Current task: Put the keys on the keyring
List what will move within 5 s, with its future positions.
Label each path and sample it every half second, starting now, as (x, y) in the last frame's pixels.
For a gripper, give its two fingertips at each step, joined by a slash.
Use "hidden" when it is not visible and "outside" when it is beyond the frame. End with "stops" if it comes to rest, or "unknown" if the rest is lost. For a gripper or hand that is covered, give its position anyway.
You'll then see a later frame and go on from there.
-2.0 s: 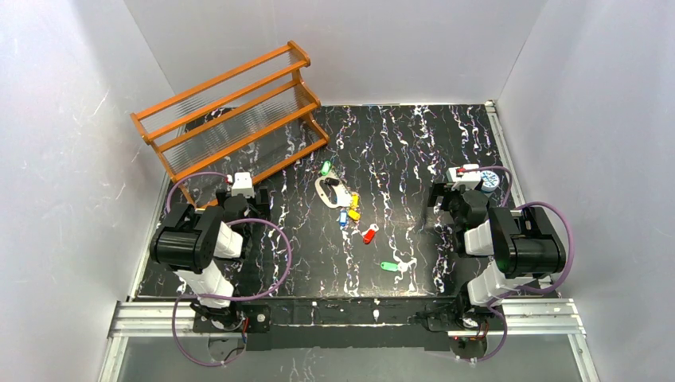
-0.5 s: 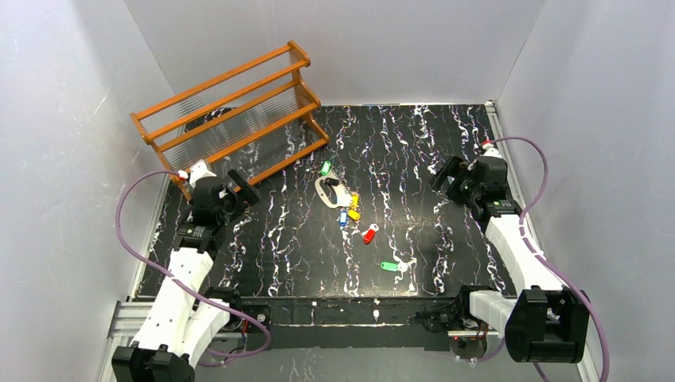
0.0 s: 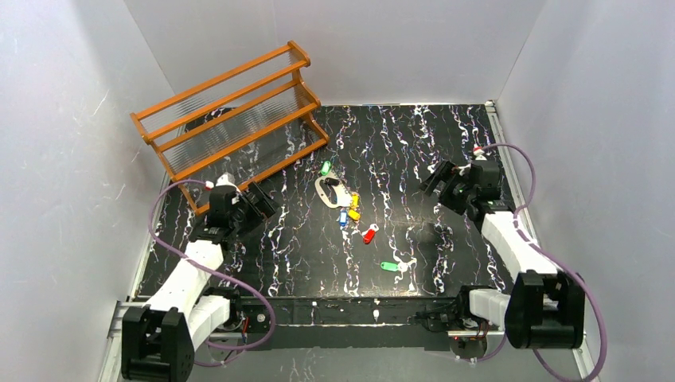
metal keyring plate with coloured key tags: (336, 195) (336, 195) (336, 195) (332, 201) (321, 219) (312, 229) (309, 229) (309, 229) (311, 229) (323, 220) (323, 220)
robot's left gripper: (253, 220)/(278, 207) (267, 214)/(289, 202) (270, 213)/(291, 202) (270, 222)/(291, 212) (257, 226)/(282, 216) (256, 233)/(280, 220) (267, 235)/(288, 224) (277, 220)/(300, 216) (287, 219)/(305, 217) (294, 232)/(309, 229) (286, 232)/(302, 228)
robot's right gripper: (418, 187)/(438, 199) (345, 198)/(369, 195) (307, 200)/(330, 191) (307, 210)/(328, 201) (291, 249)/(308, 241) (296, 235)/(313, 227) (318, 259)/(336, 255) (310, 258)/(325, 257) (310, 251)/(326, 252) (322, 226)/(339, 227) (330, 213)/(349, 209)

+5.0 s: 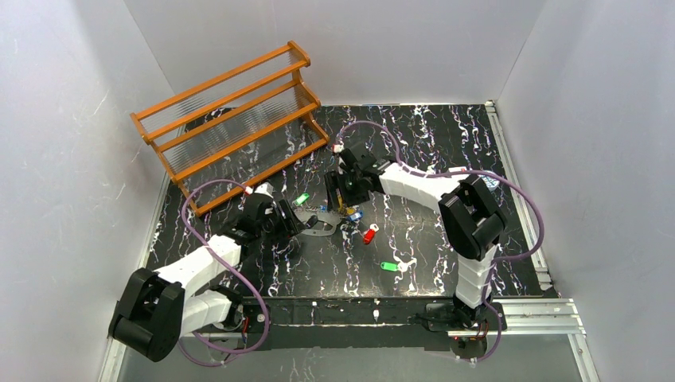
metal keyring plate with coloured key tags: (323, 219) (323, 222) (324, 235) (319, 244) (319, 244) (319, 247) stops
robot's left gripper: (287, 233)/(303, 228) (293, 238)/(304, 232) (296, 229)/(305, 225) (286, 224)/(298, 220) (287, 233)/(299, 229) (290, 238)/(301, 234) (290, 230)/(301, 227) (295, 229)/(306, 226) (296, 230)/(306, 227) (296, 231)/(307, 228) (301, 231)/(312, 229)
robot's right gripper: (329, 209)/(347, 205) (328, 204)/(335, 203) (331, 238)/(336, 238) (324, 226)/(334, 225) (325, 230)/(336, 230) (326, 254)/(335, 255) (324, 240)/(338, 239) (320, 232)/(332, 232) (317, 245)/(323, 244) (331, 242)/(337, 240) (335, 264)/(337, 263)

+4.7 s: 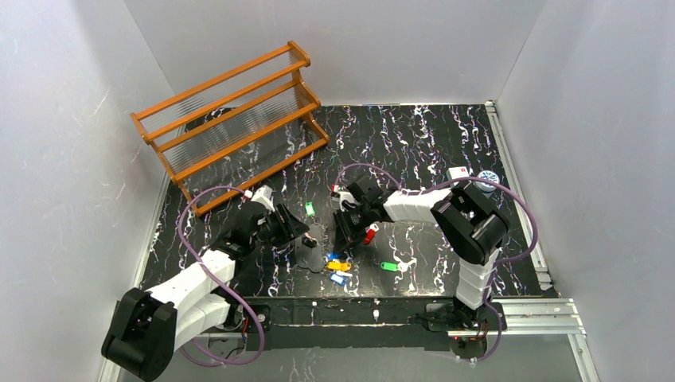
robot's left gripper: (296, 231)/(307, 228) (310, 230)/(320, 230) (320, 240)/(330, 241) (327, 245)/(334, 247) (318, 234)/(326, 235) (301, 231)/(311, 231) (301, 234)/(311, 234) (301, 236)/(311, 236) (300, 239)/(311, 240) (311, 232)/(320, 235) (316, 229)/(323, 232)
robot's right gripper: (334, 252)/(336, 252) (336, 254)/(338, 253) (358, 224)/(361, 224) (360, 226)/(364, 226) (350, 227)/(355, 227) (333, 235)/(340, 236) (324, 233)/(329, 234) (320, 223)/(324, 224) (325, 224)/(330, 225) (334, 221)/(339, 222) (335, 223)/(341, 224)

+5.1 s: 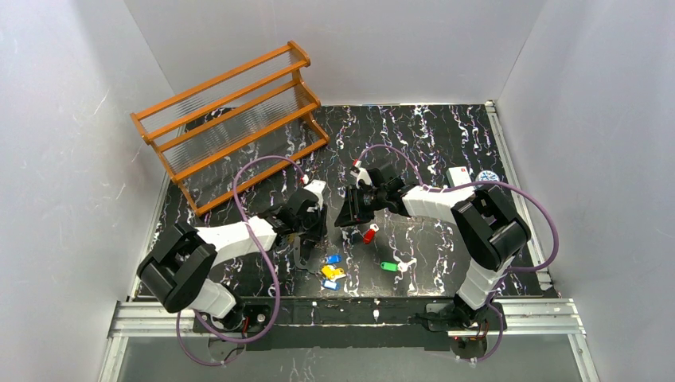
robot's left gripper: (316, 227)/(323, 230) (320, 227)/(322, 228) (317, 220)/(326, 224) (303, 226)/(318, 230) (303, 233)/(317, 236) stops
robot's right gripper: (335, 223)/(341, 224) (335, 224)/(340, 224) (334, 224)/(341, 225) (329, 221)/(337, 222) (325, 226)/(328, 226) (328, 230)/(332, 230) (320, 256)/(324, 255) (324, 241)/(330, 239) stops

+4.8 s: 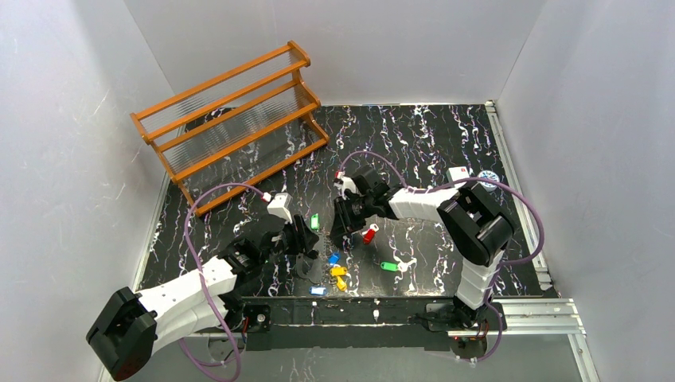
metal keyring plate with coloured key tags: (316, 260) (316, 260) (316, 260) (319, 253) (321, 244) (322, 248) (320, 260) (331, 260) (333, 260) (339, 270) (336, 260)
robot's left gripper: (303, 235)/(315, 237) (303, 235)/(315, 237) (303, 235)/(315, 237) (300, 235)/(312, 237) (304, 221)/(317, 227) (317, 217)/(326, 229) (317, 220)/(326, 232) (314, 219)/(323, 232) (317, 222)/(322, 235) (323, 232)/(327, 243) (320, 229)/(326, 239)
robot's right gripper: (330, 237)/(333, 236) (325, 240)/(329, 239) (325, 241)/(326, 241) (328, 239)/(328, 239) (327, 223)/(327, 223) (330, 224)/(330, 224) (327, 235)/(327, 235) (329, 233)/(329, 233) (331, 234)/(331, 234) (336, 248)/(336, 248) (326, 232)/(326, 232)

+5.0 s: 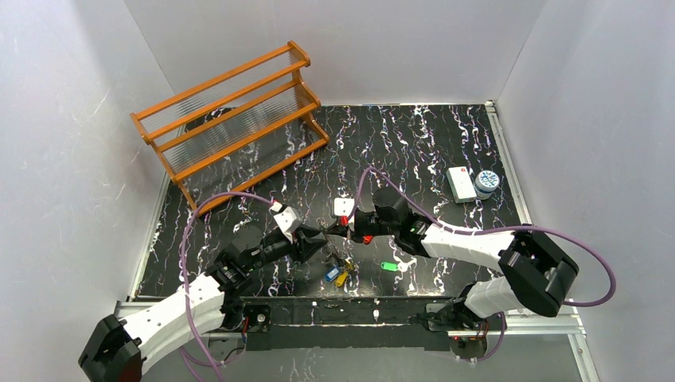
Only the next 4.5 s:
robot's left gripper: (319, 229)/(326, 239) (314, 227)/(321, 237) (319, 229)/(324, 242) (323, 230)/(327, 241) (328, 236)/(330, 244) (330, 239)/(330, 241) (328, 235)/(329, 237) (328, 235)/(329, 237) (305, 218)/(319, 234) (287, 221)/(313, 230)
robot's right gripper: (326, 231)/(326, 231) (329, 234)/(329, 234) (330, 240)/(330, 240) (330, 240)/(330, 240) (330, 242)/(330, 242) (330, 244)/(330, 244) (332, 240)/(333, 236) (334, 239)/(335, 234) (336, 234)/(347, 213) (324, 218)/(340, 205)

